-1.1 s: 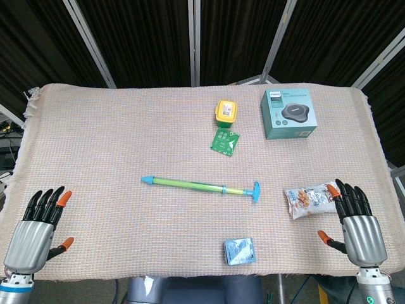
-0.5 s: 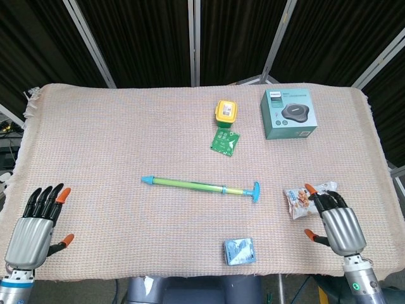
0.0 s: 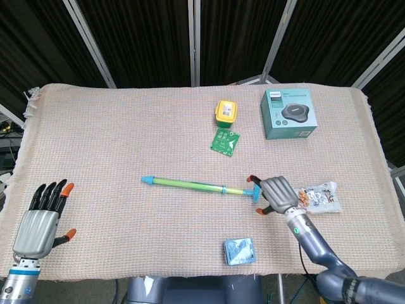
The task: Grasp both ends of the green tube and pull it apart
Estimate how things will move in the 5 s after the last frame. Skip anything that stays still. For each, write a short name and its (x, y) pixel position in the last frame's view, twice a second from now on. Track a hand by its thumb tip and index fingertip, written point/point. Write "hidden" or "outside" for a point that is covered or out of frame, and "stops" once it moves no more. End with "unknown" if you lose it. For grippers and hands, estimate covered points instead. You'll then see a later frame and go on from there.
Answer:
green and blue plunger tube: (201, 186) (201, 186) (201, 186) (200, 190) (201, 196) (204, 195) (205, 194) (205, 192) (203, 188) (202, 180) (202, 177)
left robot hand: (75, 231)/(72, 184) (74, 229)/(72, 183) (76, 230)/(74, 184) (78, 227)/(77, 182) (100, 215)/(102, 178) (143, 204)/(150, 180) (162, 205)/(168, 186) (161, 203)/(166, 188) (157, 198)/(159, 185) (136, 191)/(137, 179) (121, 188)/(122, 177)
right robot hand: (258, 210)/(248, 180) (240, 199)/(235, 182) (246, 197)/(243, 185) (247, 196)/(245, 187) (248, 195)/(247, 187) (251, 195)/(249, 187) (252, 194)/(250, 186) (254, 192)/(252, 184) (256, 188)/(255, 180) (273, 180)/(272, 172) (287, 175)/(286, 167)

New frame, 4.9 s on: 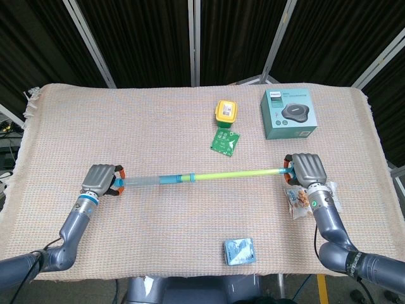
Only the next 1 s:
left robot hand: (122, 188)/(123, 177) (118, 187)/(118, 176) (101, 192)/(99, 158)
right robot hand: (287, 175)/(285, 167) (288, 175)/(287, 168) (296, 189)/(296, 155)

